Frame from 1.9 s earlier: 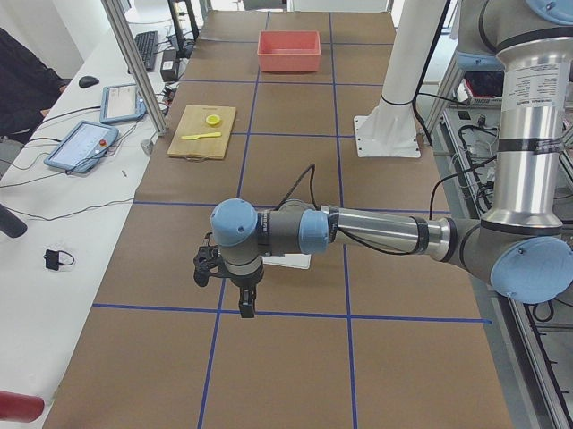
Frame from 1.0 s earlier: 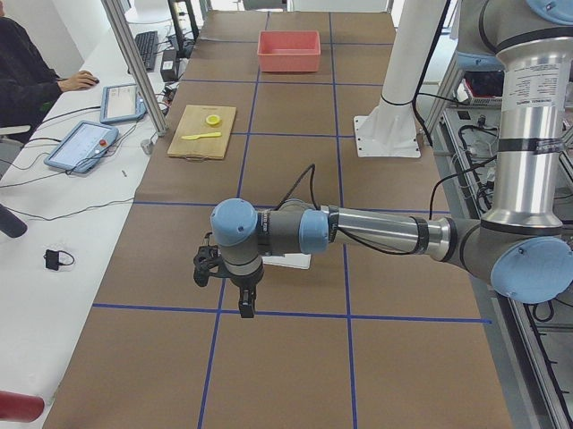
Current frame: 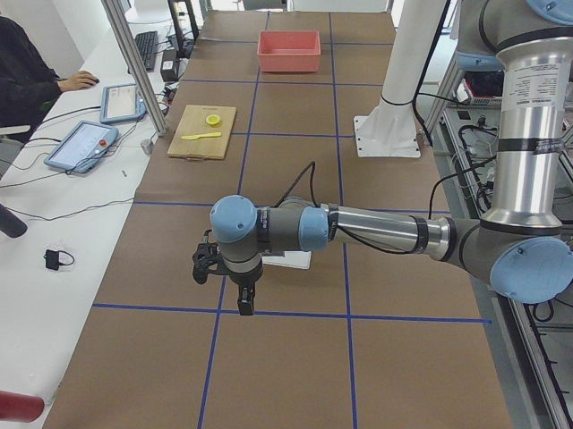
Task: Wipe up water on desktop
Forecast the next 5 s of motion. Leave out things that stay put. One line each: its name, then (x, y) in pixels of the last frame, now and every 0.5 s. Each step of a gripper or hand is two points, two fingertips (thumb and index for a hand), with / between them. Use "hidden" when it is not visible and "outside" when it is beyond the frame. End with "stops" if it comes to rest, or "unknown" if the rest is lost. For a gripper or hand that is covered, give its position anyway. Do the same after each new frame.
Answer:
human hand on the left: (90, 78)/(98, 80) (89, 77)/(98, 79) (88, 77)/(96, 77) (87, 76)/(95, 74) (100, 67)/(108, 64) (134, 44)/(143, 43) (118, 55)/(127, 55) (86, 77)/(94, 78) (89, 78)/(98, 80) stops
robot's left gripper: (250, 309)/(252, 275) (249, 308)/(252, 275) (242, 295)/(247, 262) (228, 271)/(237, 240) (231, 250)/(235, 221) (245, 243)/(249, 216) (254, 245)/(256, 218) (256, 251)/(259, 224) (259, 247)/(263, 222) (260, 238)/(261, 229) (260, 232)/(260, 231)

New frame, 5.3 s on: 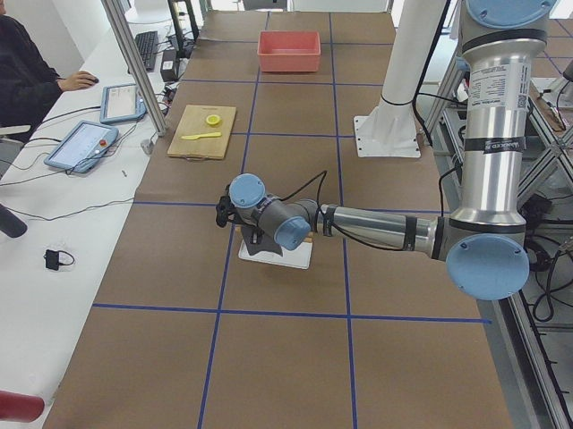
grey and pink cloth: (261, 239) (250, 209) (239, 180) (236, 155) (240, 134) (244, 114) (252, 103) (257, 99) (260, 98) stops
human hand on the left: (90, 78)/(98, 80) (90, 78)/(98, 80) (90, 78)/(98, 80) (90, 78)/(98, 80) (90, 78)/(98, 80) (90, 78)/(98, 80) (68, 84)/(76, 87) (56, 90)/(63, 94) (55, 96)/(61, 99) stops
robot's left gripper: (261, 232)/(261, 231) (254, 223)/(254, 222) (241, 179)/(241, 179) (232, 130)/(232, 129) (234, 105)/(234, 105) (241, 96)/(241, 96) (249, 91)/(249, 91) (253, 86)/(253, 86) (255, 88)/(254, 87) (261, 87)/(261, 87) (262, 88)/(262, 87)
robot's right gripper: (277, 2)/outside (277, 2)/outside (274, 3)/outside (269, 18)/(263, 12) (264, 30)/(255, 25) (264, 55)/(252, 49) (271, 76)/(257, 70) (276, 83)/(261, 77) (277, 84)/(262, 78) (276, 85)/(263, 80) (272, 85)/(265, 82)

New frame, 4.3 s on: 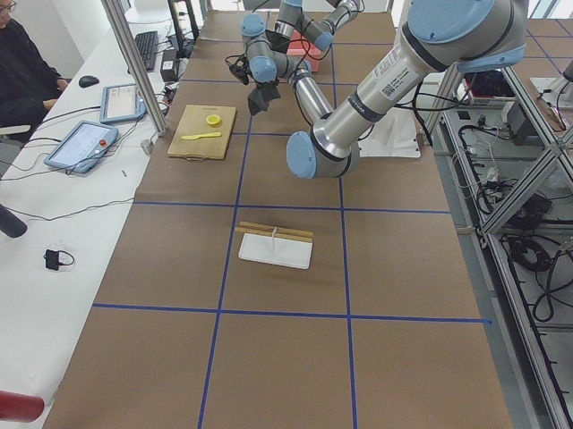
grey and pink cloth: (262, 97) (262, 98) (262, 100) (262, 100) (263, 97) (264, 90) (265, 83) (263, 79) (261, 76) (267, 82) (278, 93)
robot's left gripper: (259, 87)/(259, 87) (262, 88)/(262, 87) (262, 89)/(262, 89) (262, 90)/(261, 90) (262, 92)/(257, 86) (262, 95)/(248, 80) (250, 115)/(244, 96) (233, 131)/(235, 112) (221, 153)/(225, 134) (217, 169)/(219, 151) (215, 175)/(216, 156)
robot's right gripper: (277, 85)/(263, 79) (274, 85)/(263, 81) (270, 85)/(267, 84) (270, 84)/(268, 83) (270, 83)/(270, 83) (271, 82)/(271, 82) (269, 72)/(269, 72) (263, 59)/(263, 59) (265, 57)/(264, 57) (277, 70)/(277, 69) (295, 86)/(294, 86)

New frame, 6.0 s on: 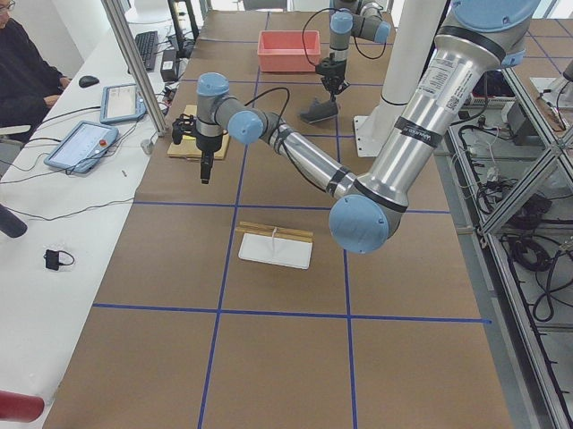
grey and pink cloth: (319, 111) (315, 112) (298, 105) (279, 98) (266, 93) (262, 92) (280, 89) (302, 89) (317, 92) (311, 94) (287, 84)
robot's right gripper: (334, 101)/(334, 100) (323, 96)/(322, 96) (297, 94)/(297, 93) (274, 85)/(273, 85) (256, 68)/(256, 68) (261, 74)/(261, 74) (285, 80)/(285, 80) (310, 74)/(310, 74) (326, 80)/(326, 80) (299, 89)/(298, 89) (271, 87)/(271, 87)

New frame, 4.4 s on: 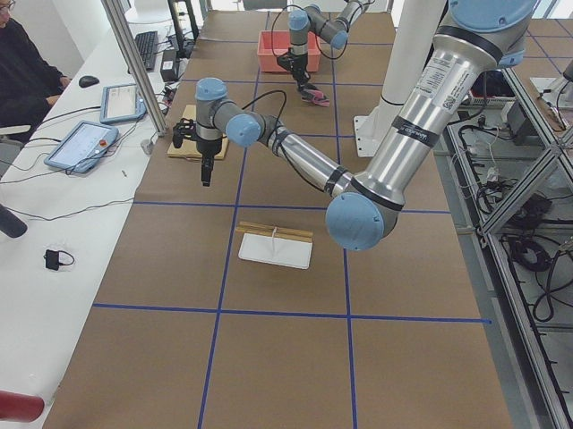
grey and pink cloth: (314, 95) (290, 85) (265, 75) (240, 65) (252, 39) (263, 23) (270, 35) (277, 47) (280, 53) stops
robot's left gripper: (206, 185)/(210, 167) (206, 186)/(209, 168) (205, 185)/(208, 167) (205, 184)/(208, 166) (205, 183)/(208, 165) (206, 182)/(209, 164) (206, 182)/(210, 163) (208, 184)/(211, 164) (198, 212)/(207, 189) (207, 275)/(221, 248) (220, 314)/(230, 282)
robot's right gripper: (303, 89)/(302, 89) (274, 88)/(274, 88) (257, 76)/(257, 76) (248, 47)/(248, 47) (253, 9)/(253, 9) outside (282, 2)/(282, 2) (285, 10)/(285, 5) stops

